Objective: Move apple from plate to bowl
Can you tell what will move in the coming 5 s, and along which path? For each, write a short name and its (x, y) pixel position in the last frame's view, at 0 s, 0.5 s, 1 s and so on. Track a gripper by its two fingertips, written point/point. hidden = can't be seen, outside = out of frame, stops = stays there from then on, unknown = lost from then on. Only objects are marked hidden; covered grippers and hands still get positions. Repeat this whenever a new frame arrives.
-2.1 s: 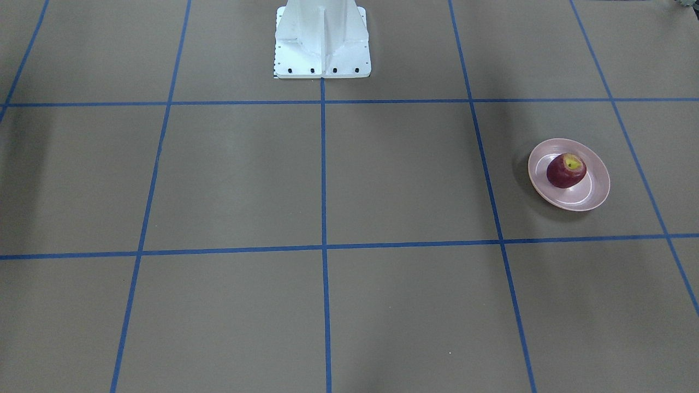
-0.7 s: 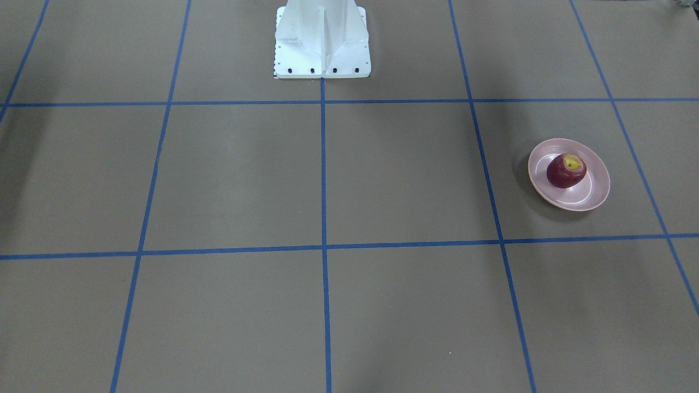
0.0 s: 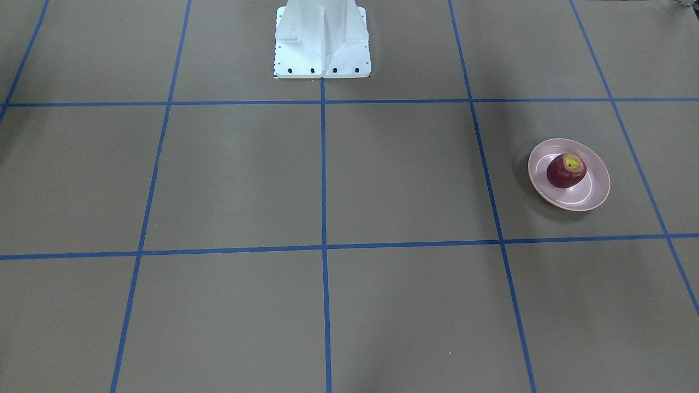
robot's right gripper: outside outside outside outside outside outside (66, 205)/(65, 205) (227, 193)/(226, 193) (290, 175)/(288, 174) (300, 172)/(298, 172) (307, 177)/(291, 173)

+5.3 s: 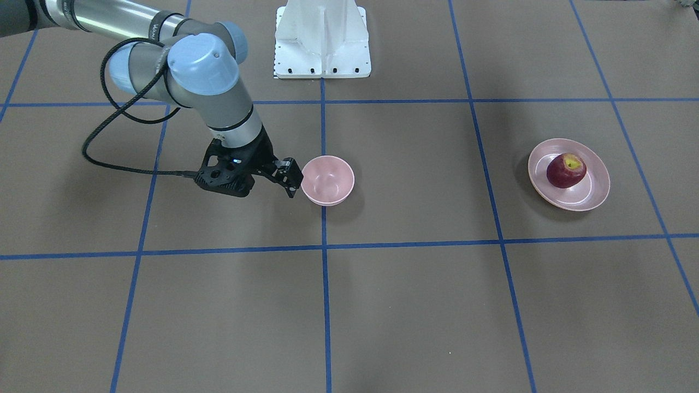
red apple: (566, 170) (566, 170) (566, 170) (566, 170) (566, 170) (566, 170) (566, 170) (566, 170) (566, 170) (566, 170) (531, 169)
robot's left gripper: outside outside outside (686, 163)/(644, 154) (608, 160)/(568, 154) (586, 158)/(547, 152) (587, 169)/(549, 163) (584, 182)/(547, 175) (583, 182)/(546, 176) (578, 182)/(544, 176) (568, 178)/(537, 172)
robot's right gripper: (286, 193)/(251, 186) (159, 231)/(110, 231) (0, 232)/outside outside outside stops

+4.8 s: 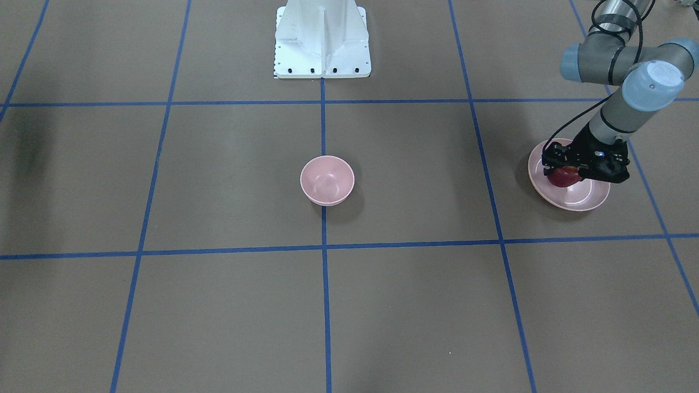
red apple: (566, 170) (495, 167) (423, 164) (371, 172) (329, 181) stops
robot's left gripper: (574, 181)/(543, 176) (551, 176)/(517, 171) (452, 167)/(416, 167) (360, 168)/(326, 171) (339, 182)/(306, 185) (338, 183)/(305, 185) (339, 182)/(301, 184) (358, 168)/(317, 167) (469, 177)/(426, 170) (626, 188)/(578, 176) outside

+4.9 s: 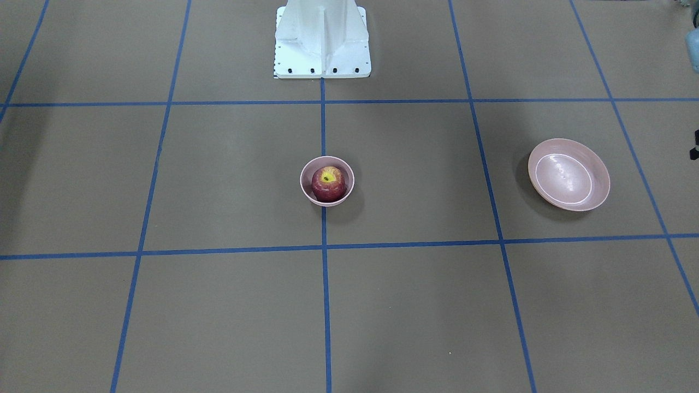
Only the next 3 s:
robot's left gripper: outside/(689, 159) outside stops

